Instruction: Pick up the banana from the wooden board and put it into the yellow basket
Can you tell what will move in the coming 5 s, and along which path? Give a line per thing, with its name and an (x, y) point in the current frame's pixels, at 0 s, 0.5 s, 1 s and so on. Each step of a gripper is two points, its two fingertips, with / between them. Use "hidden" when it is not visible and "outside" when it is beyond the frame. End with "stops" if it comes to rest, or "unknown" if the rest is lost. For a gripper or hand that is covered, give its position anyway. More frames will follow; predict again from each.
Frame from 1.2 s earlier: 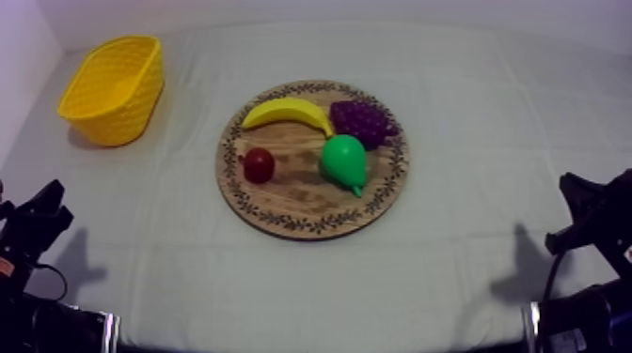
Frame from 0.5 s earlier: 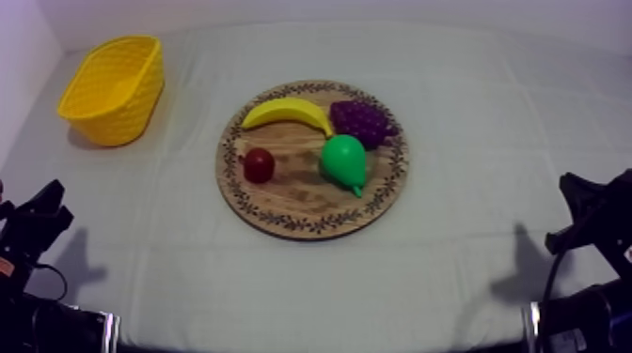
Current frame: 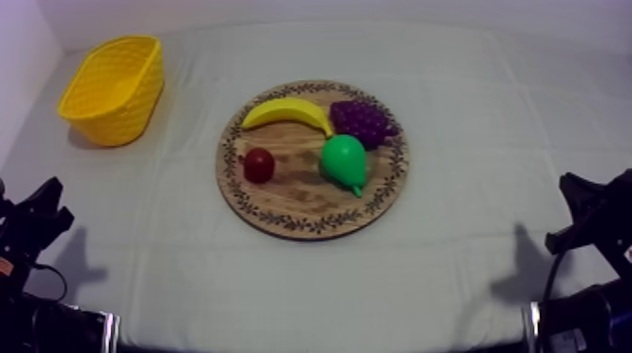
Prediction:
robot's left gripper: (59, 184)/(59, 184) (57, 177)/(57, 177) (55, 99)/(55, 99) (127, 12)/(127, 12) (202, 7)/(202, 7) (239, 51)/(239, 51) (249, 41)/(261, 71) (253, 33)/(272, 85) (268, 72)/(283, 117) (277, 89)/(289, 129) (281, 103)/(290, 134)

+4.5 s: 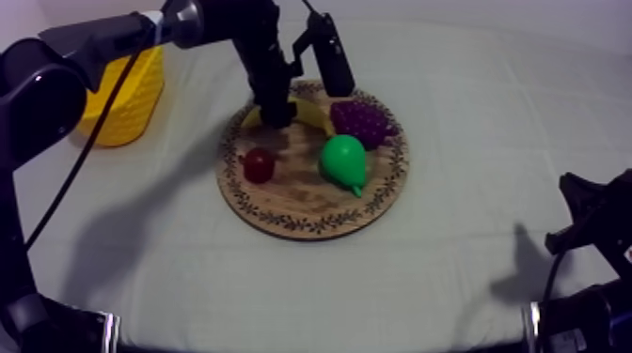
yellow banana: (287, 112) (289, 117) (280, 105) (207, 51) (104, 8) (97, 40) (118, 83) (117, 90) hidden hidden hidden
robot's left gripper: (277, 89)/(289, 129) (281, 103)/(290, 134) (282, 110)/(288, 127) (202, 42)/(214, 56) (87, 4)/(102, 13) (74, 40)/(90, 48) (65, 45)/(93, 59) outside outside outside (33, 169)/(33, 169)

